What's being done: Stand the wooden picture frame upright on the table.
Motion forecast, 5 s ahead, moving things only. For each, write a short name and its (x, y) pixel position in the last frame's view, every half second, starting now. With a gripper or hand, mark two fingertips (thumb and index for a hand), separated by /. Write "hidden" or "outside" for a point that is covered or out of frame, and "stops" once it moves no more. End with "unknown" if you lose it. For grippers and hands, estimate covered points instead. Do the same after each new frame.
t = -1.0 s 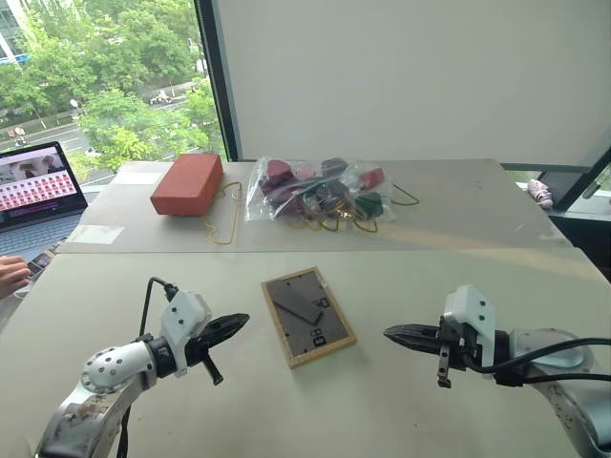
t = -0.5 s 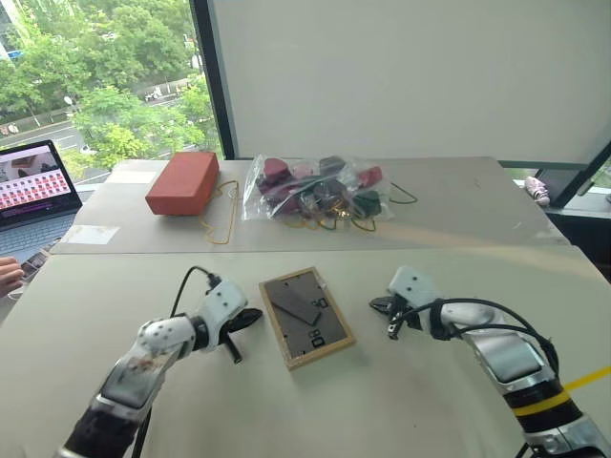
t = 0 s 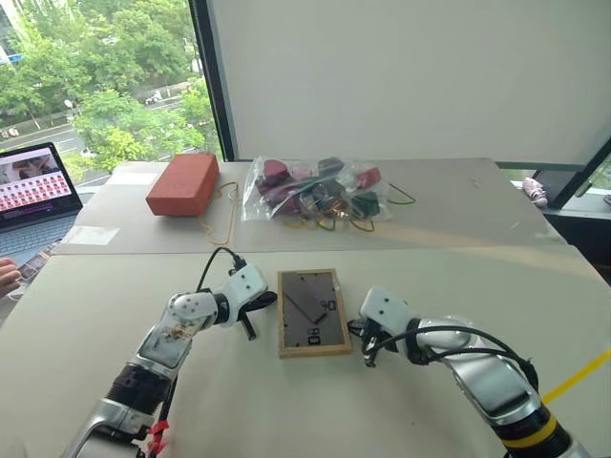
wooden picture frame: (312, 312) (311, 311) (317, 311) (322, 311) (320, 307) (311, 305) (305, 300) (305, 299) stops
left gripper: (276, 294)/(277, 298) (270, 298)/(271, 301) (272, 315)/(270, 334) (287, 316)/(284, 334) (288, 316)/(286, 335) (295, 318)/(288, 340) (308, 319)/(302, 340) (310, 323)/(304, 341) (315, 320)/(310, 337) stops
right gripper: (348, 323)/(347, 326) (347, 325)/(346, 328) (354, 325)/(353, 328) (358, 339)/(357, 342) (358, 330)/(357, 333) (347, 332)/(347, 335) (337, 338)/(335, 341) (372, 290)/(371, 293) (319, 268)/(301, 281) (296, 271)/(285, 282) (314, 278)/(306, 297)
human hand: (11, 260)/(19, 273) outside outside outside outside (4, 248)/(8, 259) (4, 241)/(8, 254) outside outside (21, 267)/(27, 274) (15, 259)/(37, 265)

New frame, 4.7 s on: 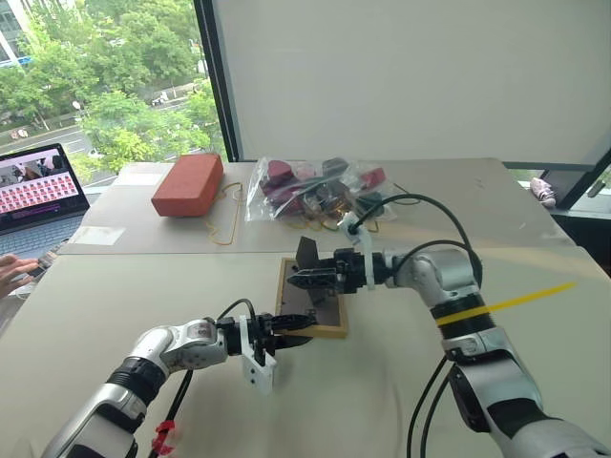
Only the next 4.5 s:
wooden picture frame: (311, 297) (309, 296) (306, 296) (308, 293) (323, 272) (339, 251) (345, 256) (343, 274) stops
left gripper: (317, 321)/(313, 338) (315, 319)/(312, 336) (313, 318)/(310, 335) (315, 313)/(312, 331) (287, 280)/(297, 309) (261, 262)/(284, 297) (256, 272)/(283, 306) (261, 267)/(289, 302) (256, 263)/(285, 294) (234, 276)/(266, 295)
right gripper: (298, 270)/(286, 281) (324, 283)/(319, 309) (350, 297)/(351, 337) (321, 297)/(326, 331) (337, 280)/(340, 305) (358, 251)/(355, 266) (370, 244)/(360, 251) (380, 260)/(368, 271) (412, 273)/(387, 287) (436, 318)/(391, 323)
human hand: (16, 257)/(39, 263) (14, 260)/(36, 266) (11, 263)/(33, 269) (12, 269)/(30, 275) (10, 273)/(23, 280) (11, 272)/(20, 279) (13, 267)/(23, 275) (15, 264)/(27, 272) (22, 259)/(37, 267) (24, 260)/(46, 265)

